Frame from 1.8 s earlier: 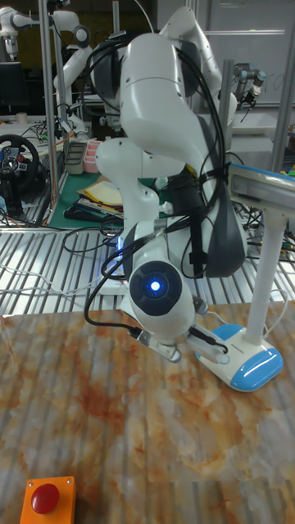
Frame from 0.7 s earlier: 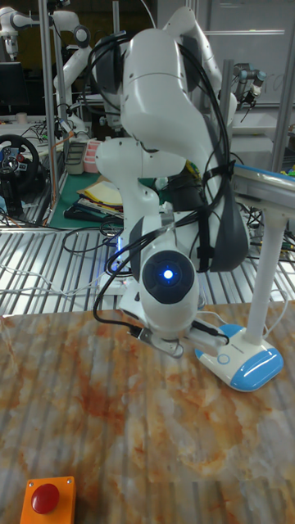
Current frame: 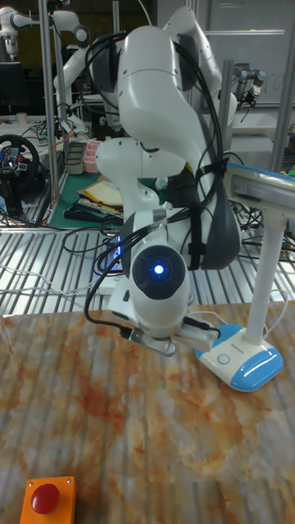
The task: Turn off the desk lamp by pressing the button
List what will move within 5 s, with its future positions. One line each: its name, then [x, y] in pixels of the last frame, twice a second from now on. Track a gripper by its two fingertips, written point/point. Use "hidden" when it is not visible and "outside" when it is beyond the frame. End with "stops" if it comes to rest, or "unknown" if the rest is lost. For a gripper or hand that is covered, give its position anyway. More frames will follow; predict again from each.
robot gripper: [154, 333]/[158, 335] [152, 333]/[156, 335] [151, 334]/[155, 336] [148, 335]/[152, 336] [146, 336]/[150, 337] [146, 336]/[150, 337] [147, 336]/[151, 337] [146, 336]/[150, 337] [145, 336]/[149, 337] [142, 334]/[146, 334] [135, 328]/[139, 329]

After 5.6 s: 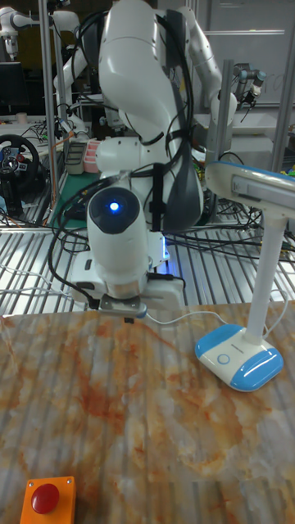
robot gripper: [127, 322]/[131, 323] [120, 315]/[124, 316] [119, 315]/[124, 315] [117, 312]/[122, 313] [114, 303]/[119, 304] [111, 290]/[117, 290] [108, 271]/[114, 271] [111, 270]/[116, 270] stops

